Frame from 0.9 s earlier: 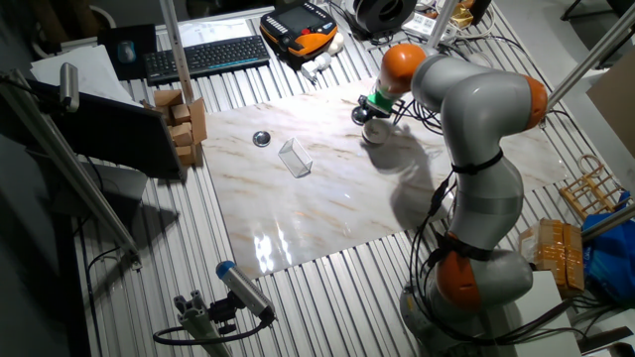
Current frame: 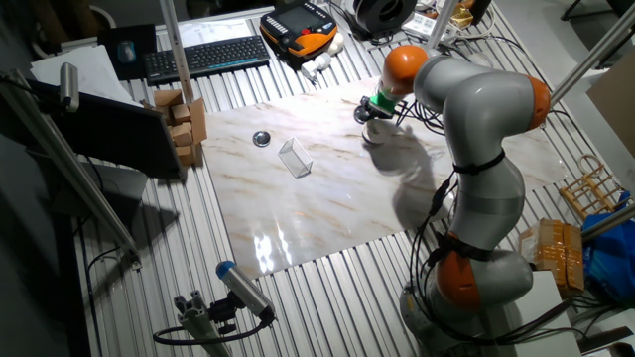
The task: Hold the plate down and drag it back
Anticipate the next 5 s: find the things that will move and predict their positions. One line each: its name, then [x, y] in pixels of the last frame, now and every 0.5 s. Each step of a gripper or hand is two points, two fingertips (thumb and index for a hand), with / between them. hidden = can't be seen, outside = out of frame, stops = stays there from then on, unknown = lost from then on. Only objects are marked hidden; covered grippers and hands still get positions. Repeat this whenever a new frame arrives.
gripper: [369, 117]/[369, 117] [363, 114]/[363, 114] [356, 112]/[356, 112] [355, 114]/[355, 114] [354, 118]/[354, 118] [353, 120]/[353, 120] [353, 120]/[353, 120] [353, 120]/[353, 120] [353, 119]/[353, 119] [358, 120]/[358, 120] [360, 124]/[360, 124]

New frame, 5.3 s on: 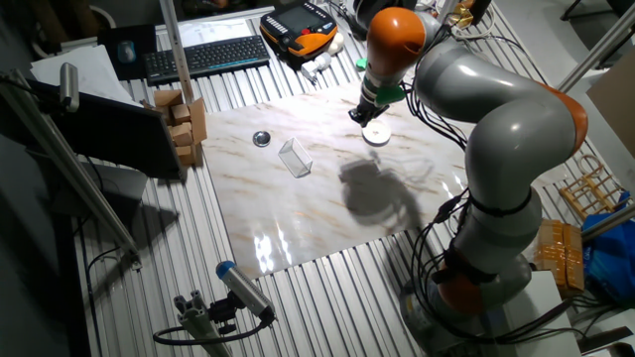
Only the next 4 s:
human hand: [227, 11]/[232, 13] [239, 23]/[240, 29] [248, 33]/[247, 42] [250, 33]/[248, 45] [249, 33]/[247, 45] [248, 33]/[246, 44] [248, 35]/[248, 44] stops

